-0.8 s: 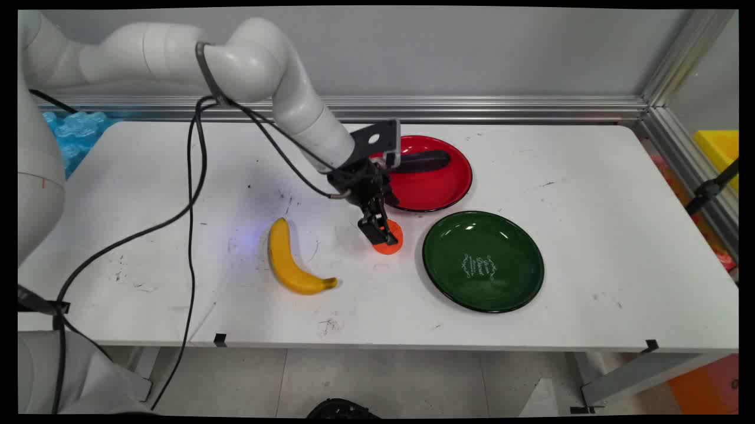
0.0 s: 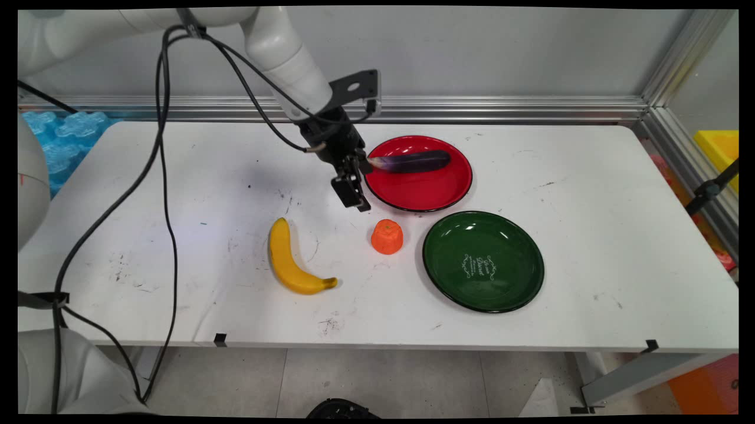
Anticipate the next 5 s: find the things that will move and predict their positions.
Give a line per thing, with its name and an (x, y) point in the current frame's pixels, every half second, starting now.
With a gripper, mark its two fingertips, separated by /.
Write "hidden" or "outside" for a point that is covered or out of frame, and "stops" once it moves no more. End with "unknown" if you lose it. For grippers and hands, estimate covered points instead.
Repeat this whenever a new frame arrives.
purple eggplant: (412, 163) (412, 163) (412, 163) (412, 163) (414, 163) (416, 163) (420, 158) (419, 155) (388, 167) (362, 178) (356, 191)
black robot gripper: (366, 208)/(370, 171) (384, 179)/(385, 146) (400, 158)/(398, 128) (406, 160)/(405, 132) (407, 165)/(407, 144) (409, 169)/(409, 154) (413, 165)/(413, 152) (413, 161)/(413, 148) (381, 172)/(383, 159) (355, 183)/(358, 170) (348, 197)/(352, 184)

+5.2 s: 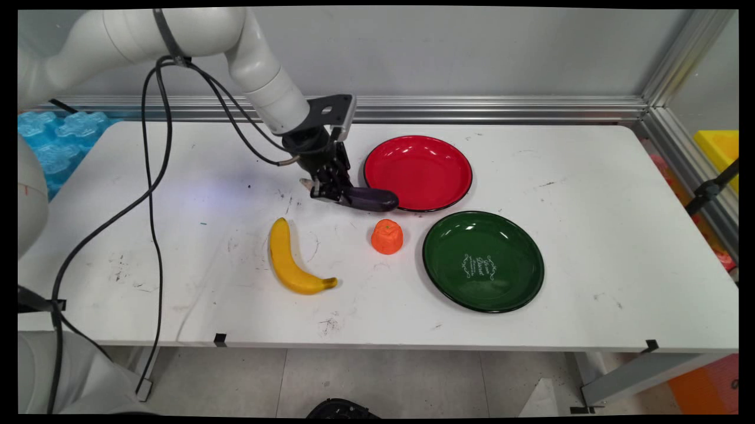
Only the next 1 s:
black robot gripper: (346, 203)/(350, 190) (345, 212)/(352, 196) (339, 223)/(352, 190)

